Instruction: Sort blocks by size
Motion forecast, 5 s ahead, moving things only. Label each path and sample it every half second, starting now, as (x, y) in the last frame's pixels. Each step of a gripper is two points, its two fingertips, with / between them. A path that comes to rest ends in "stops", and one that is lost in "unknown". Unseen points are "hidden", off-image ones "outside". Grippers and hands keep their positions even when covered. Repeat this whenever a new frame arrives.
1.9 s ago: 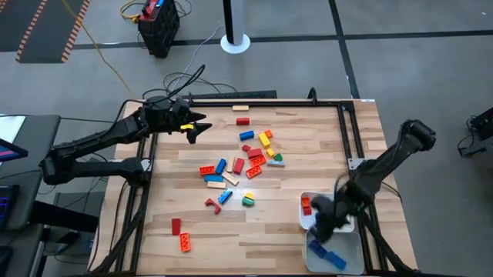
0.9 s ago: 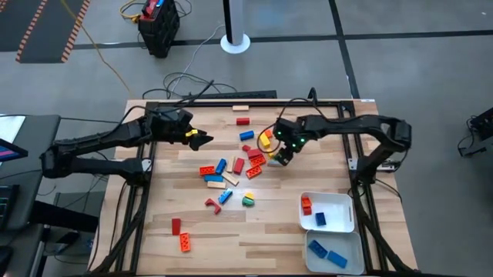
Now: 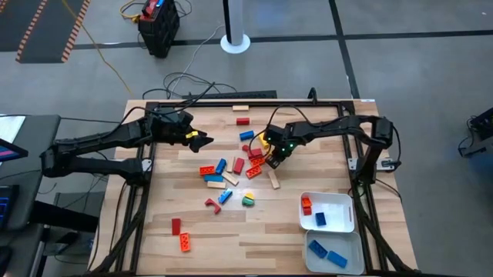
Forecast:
robot's left gripper: (207, 134)/(213, 139) (208, 132)/(213, 139) (207, 130)/(212, 137) (210, 114)/(216, 122) (211, 111)/(216, 120) (211, 117)/(216, 123) (207, 120)/(214, 124) (206, 123)/(213, 126) (207, 122)/(213, 128) (208, 123)/(214, 130) (213, 128)/(217, 135)
robot's right gripper: (276, 158)/(278, 157) (283, 155)/(283, 155) (300, 163)/(300, 163) (322, 196)/(322, 196) (316, 196)/(320, 191) (289, 160)/(292, 155) (273, 158)/(279, 151) (266, 156)/(273, 148) (272, 157)/(274, 154) (296, 188)/(297, 184) (313, 211)/(318, 205)

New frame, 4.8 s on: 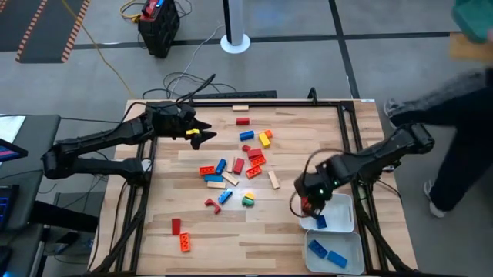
small orange cube: (268, 134) (268, 134) (268, 134) hidden hidden hidden hidden (284, 108) hidden hidden hidden
robot's left gripper: (212, 127)/(217, 134) (213, 129)/(217, 137) (214, 134)/(218, 141) (213, 141)/(219, 148) (210, 144)/(216, 151) (203, 141)/(209, 149) (203, 139)/(209, 146) (202, 135)/(209, 144) (205, 134)/(211, 143) (204, 137)/(210, 145) (201, 139)/(207, 149)
robot's right gripper: (314, 207)/(317, 202) (312, 205)/(317, 198) (282, 169)/(287, 161) (267, 148)/(274, 139) (258, 142)/(266, 134) (261, 148)/(266, 140) (267, 144)/(269, 140) (273, 140)/(273, 139) (272, 128)/(282, 122) (267, 117)/(283, 115) (272, 107)/(286, 109)

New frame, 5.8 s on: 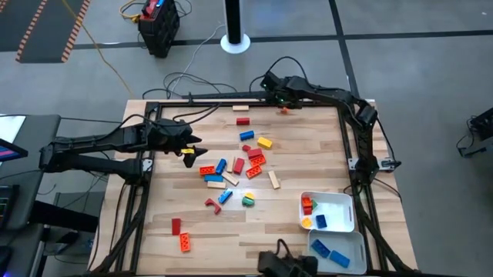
red cylinder block: (243, 121) (243, 121) (243, 121) (243, 121) (243, 121) (243, 120) (243, 118) (245, 122) hidden hidden (326, 239)
robot's left gripper: (202, 140)/(207, 150) (190, 134)/(196, 144) (193, 135)/(199, 145) (193, 136)/(199, 145) (191, 137)/(198, 146) (190, 137)/(197, 145) (189, 137)/(196, 145) (189, 136)/(197, 144) (206, 129)/(209, 140) (227, 123)/(232, 133) (229, 127)/(235, 137)
robot's right gripper: (270, 104)/(283, 106) (244, 98)/(257, 97) (239, 120)/(249, 113) (243, 125)/(250, 115) (241, 125)/(245, 114) (245, 130)/(247, 121) (246, 128)/(247, 123) (249, 140)/(251, 134) (281, 177)/(284, 171) (318, 221)/(321, 215) (333, 253)/(337, 245)

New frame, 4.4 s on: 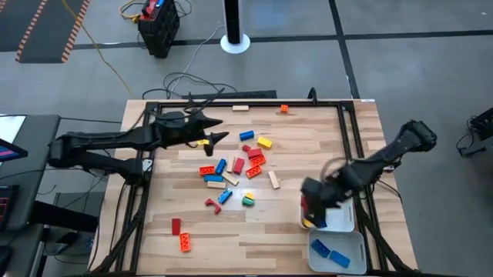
red cylinder block: hidden (325, 236) (326, 246) stops
long blue brick: (225, 196) (225, 196) (225, 196) (225, 196) (225, 196) (225, 196) (225, 196) (226, 194) (238, 178) (247, 166) (248, 157)
robot's left gripper: (223, 121)/(229, 132) (229, 126)/(235, 136) (230, 131)/(234, 141) (230, 153)/(231, 165) (234, 171)/(237, 183) (225, 179)/(231, 189) (221, 192)/(229, 201) (222, 195)/(225, 197) (237, 179)/(239, 182) (249, 167)/(249, 170) (247, 156)/(248, 159)
robot's right gripper: (311, 212)/(314, 207) (334, 252)/(337, 245) (329, 249)/(336, 239) (305, 193)/(312, 184) (287, 167)/(291, 158) (278, 176)/(279, 164) (279, 159)/(282, 148) (280, 158)/(283, 147) (289, 166)/(292, 155) (258, 154)/(259, 145) (240, 155)/(243, 146)

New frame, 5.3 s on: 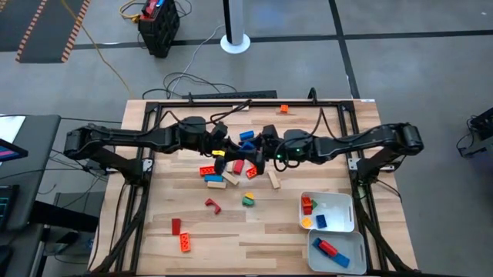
long blue brick: (247, 148) (251, 151) (253, 152) hidden hidden (340, 239) stops
red arch block: (213, 205) (213, 205) (213, 205) (213, 205) (213, 205) (213, 205) (213, 205) (213, 205) (213, 205) (215, 203) (200, 249)
robot's left gripper: (246, 152)/(247, 155) (246, 151)/(247, 155) (241, 150)/(244, 158) (241, 146)/(244, 153) (239, 138)/(243, 144) (236, 151)/(239, 159) (228, 177)/(229, 186) (216, 198)/(215, 209) (215, 200)/(213, 207) (215, 200)/(215, 200) (213, 188)/(213, 188)
robot's right gripper: (236, 152)/(239, 144) (237, 154)/(238, 149) (269, 177)/(269, 173) (326, 217)/(327, 212) (331, 243)/(333, 238) (332, 235)/(337, 227) (308, 182)/(311, 175) (293, 167)/(296, 159) stops

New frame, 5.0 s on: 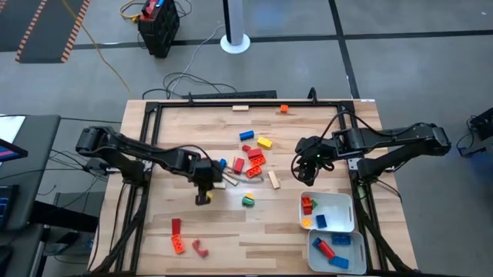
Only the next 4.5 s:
red arch block: (200, 249) (200, 251) (200, 254) hidden hidden hidden (219, 185) (240, 153) (249, 139) (250, 137)
robot's left gripper: (213, 188)/(213, 188) (201, 227)/(197, 236) (206, 244)/(197, 255) (206, 256)/(197, 263) (203, 251)/(198, 254) (204, 236)/(203, 237) (219, 187)/(218, 188) (248, 147)/(248, 149) (251, 143)/(251, 144) (251, 140)/(251, 141)
robot's right gripper: (294, 170)/(297, 163) (297, 165)/(299, 158) (297, 160)/(300, 152) (299, 161)/(302, 153) (299, 160)/(302, 153) (299, 160)/(302, 153) (295, 159)/(298, 152) (261, 145)/(263, 134) (241, 137)/(243, 126) (237, 138)/(240, 128)

